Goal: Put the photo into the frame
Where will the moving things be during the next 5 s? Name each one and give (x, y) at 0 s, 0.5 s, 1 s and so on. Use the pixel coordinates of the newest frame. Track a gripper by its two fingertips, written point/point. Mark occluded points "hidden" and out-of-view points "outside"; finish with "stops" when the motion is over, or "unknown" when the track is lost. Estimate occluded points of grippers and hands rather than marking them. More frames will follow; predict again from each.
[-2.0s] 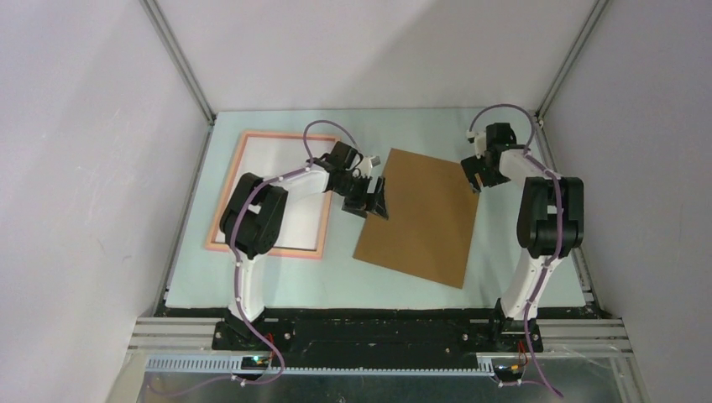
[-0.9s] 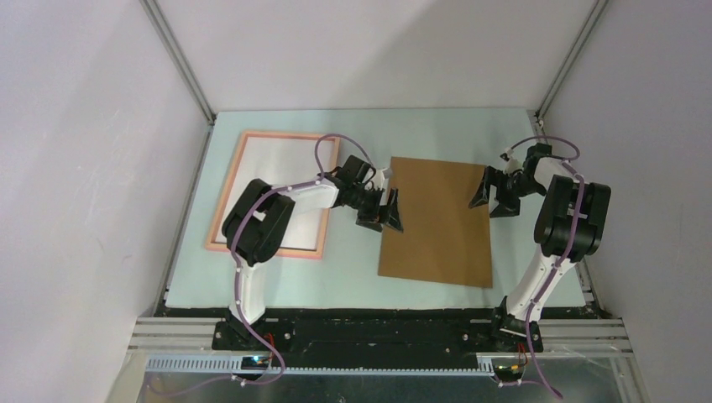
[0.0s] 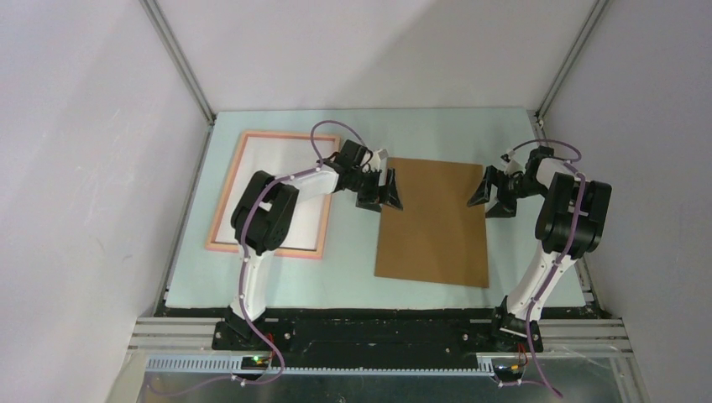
brown backing board: (434, 219) (432, 211) (420, 202) (411, 196) (408, 191) (403, 189) (399, 189) (394, 188) (385, 188) (376, 191) (370, 192)
robot's left gripper: (382, 211)/(402, 209) (380, 211)/(401, 209) (376, 211)/(396, 211) (374, 210)/(392, 210) (373, 216)/(392, 217) (375, 215)/(393, 217) (354, 181)/(373, 181) (355, 140)/(373, 134) (367, 145)/(385, 134) (366, 149)/(383, 139) (358, 158)/(367, 155)
robot's right gripper: (468, 205)/(485, 215) (469, 195)/(483, 203) (455, 174)/(462, 174) (440, 169)/(444, 166) (419, 160)/(422, 158) (407, 156)/(409, 154) (402, 158)/(404, 156) (396, 163)/(398, 160) (384, 170)/(386, 167) (386, 169)/(390, 166) (408, 174)/(416, 175)

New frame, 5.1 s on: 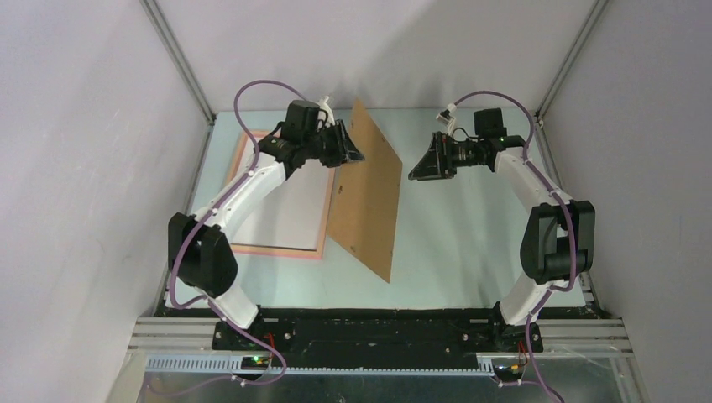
brown backing board: (368, 193) (364, 193) (355, 190) (329, 179) (275, 172) (255, 182) (251, 185) (250, 185) (250, 185) stops
pink picture frame: (278, 191) (278, 191) (278, 191) (278, 191) (278, 191) (278, 191) (278, 191) (278, 191) (278, 191) (282, 192) (312, 194)
robot's left gripper: (358, 160)/(364, 158) (353, 163)/(353, 163) (339, 160)/(339, 160) (306, 149)/(306, 149) (243, 151)/(243, 151) (227, 166)/(227, 166) stops
robot's right gripper: (409, 176)/(418, 178) (416, 180)/(425, 183) (415, 185)/(425, 187) (394, 180)/(413, 175) (362, 190)/(385, 177) (343, 187)/(367, 176) (326, 191)/(350, 181) (325, 198)/(346, 191) (325, 196)/(340, 192) (330, 193)/(336, 191) (362, 186)/(367, 186)

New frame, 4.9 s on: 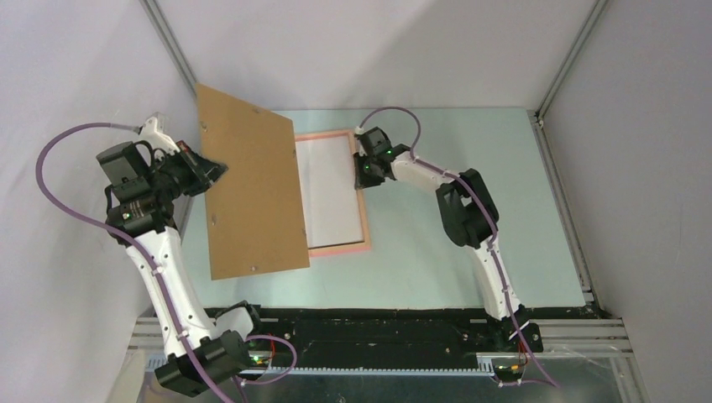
brown backing board: (254, 184) (281, 167) (318, 160) (351, 163) (366, 171) (368, 180) (369, 184) stops
pink picture frame: (307, 194) (347, 197) (364, 198) (369, 199) stops
robot's left gripper: (225, 166)/(225, 166) (237, 152)/(237, 152) (300, 138)/(300, 138) (326, 142)/(326, 142) (334, 155)/(334, 155) (335, 160)/(335, 160) (336, 165)/(336, 165) (340, 167)/(340, 167) stops
robot's right gripper: (359, 187)/(363, 186) (404, 190)/(408, 190) (421, 197)/(425, 197) (440, 172)/(453, 175) (445, 171)/(457, 174) (451, 175)/(460, 178) stops

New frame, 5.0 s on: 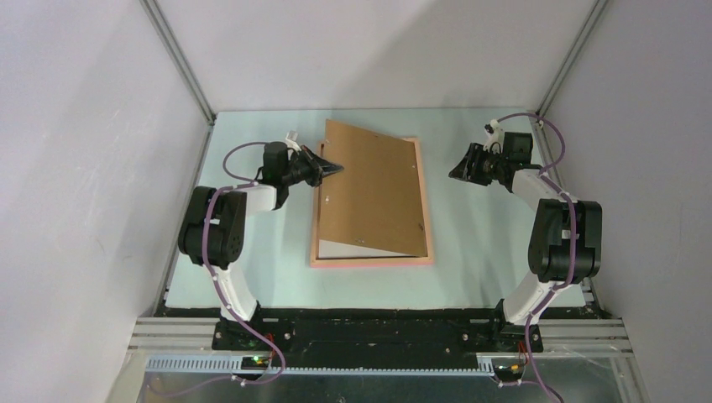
robot's left gripper: (342, 167)/(342, 167) (343, 168)/(343, 168) (343, 169)/(343, 169) (341, 171)/(344, 167) (337, 176)/(343, 166) (334, 185)/(345, 170) (335, 182)/(350, 165) (330, 186)/(347, 170) stops

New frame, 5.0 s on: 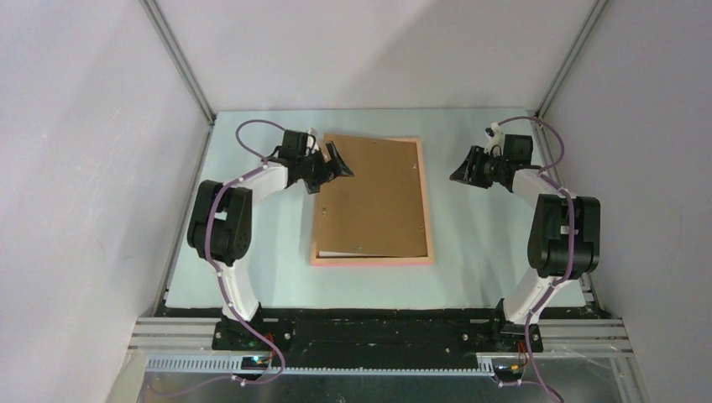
brown backing board: (372, 195) (372, 195) (372, 196) (372, 197) (372, 198) (372, 198) (372, 198) (372, 198) (371, 198) (371, 211) (373, 233)
pink picture frame: (372, 199) (372, 199) (372, 199) (372, 199) (372, 199) (372, 199) (372, 199) (372, 199) (371, 200) (371, 212) (373, 234)
robot's left gripper: (332, 187)/(352, 175) (328, 191)/(351, 181) (324, 191)/(349, 183) (320, 190)/(346, 184) (313, 181)/(341, 177) (305, 172)/(333, 176) (306, 181)/(327, 184) (311, 191)/(327, 192) (318, 193)/(321, 193) (318, 207)/(321, 207) (318, 227)/(321, 227)
robot's right gripper: (452, 177)/(461, 180) (452, 178)/(461, 181) (451, 178)/(461, 181) (451, 178)/(460, 181) (450, 178)/(459, 181) (428, 181)/(445, 181) (418, 188)/(434, 186) (420, 193)/(430, 191) (422, 194)/(426, 193) (424, 208)/(428, 208) (427, 231)/(431, 231)

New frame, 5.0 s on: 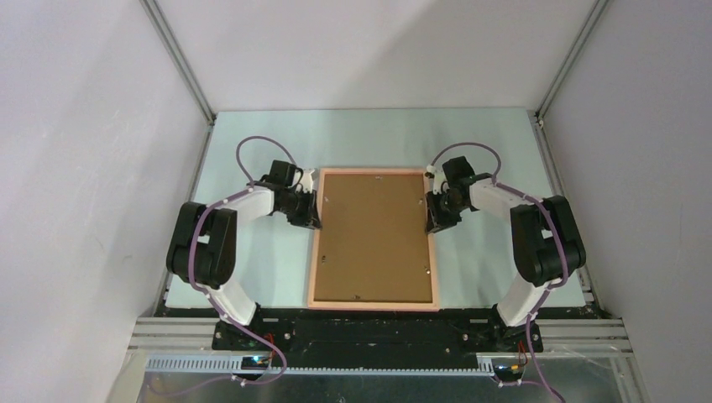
brown backing board: (373, 235) (374, 237) (374, 237) (374, 237) (374, 237) (373, 239) (373, 240) (373, 240) (371, 240) (369, 238) (368, 219)
pink picture frame: (373, 236) (374, 238) (374, 238) (374, 238) (374, 238) (373, 239) (373, 240) (373, 240) (371, 240) (369, 238) (368, 219)
robot's left gripper: (318, 227)/(321, 227) (318, 229)/(321, 229) (318, 229)/(321, 229) (318, 229)/(321, 229) (318, 229)/(321, 229) (317, 229)/(320, 229) (317, 230)/(320, 230) (316, 230)/(320, 230) (315, 229)/(318, 229) (313, 229)/(317, 229) (310, 216)/(313, 215)
robot's right gripper: (427, 232)/(431, 231) (418, 215)/(432, 213) (418, 201)/(432, 201) (422, 201)/(430, 201) (425, 201)/(430, 201) (425, 202)/(431, 201) (424, 205)/(432, 201) (427, 200)/(438, 197) (427, 232)/(438, 229) (425, 234)/(429, 233) (415, 198)/(422, 197)

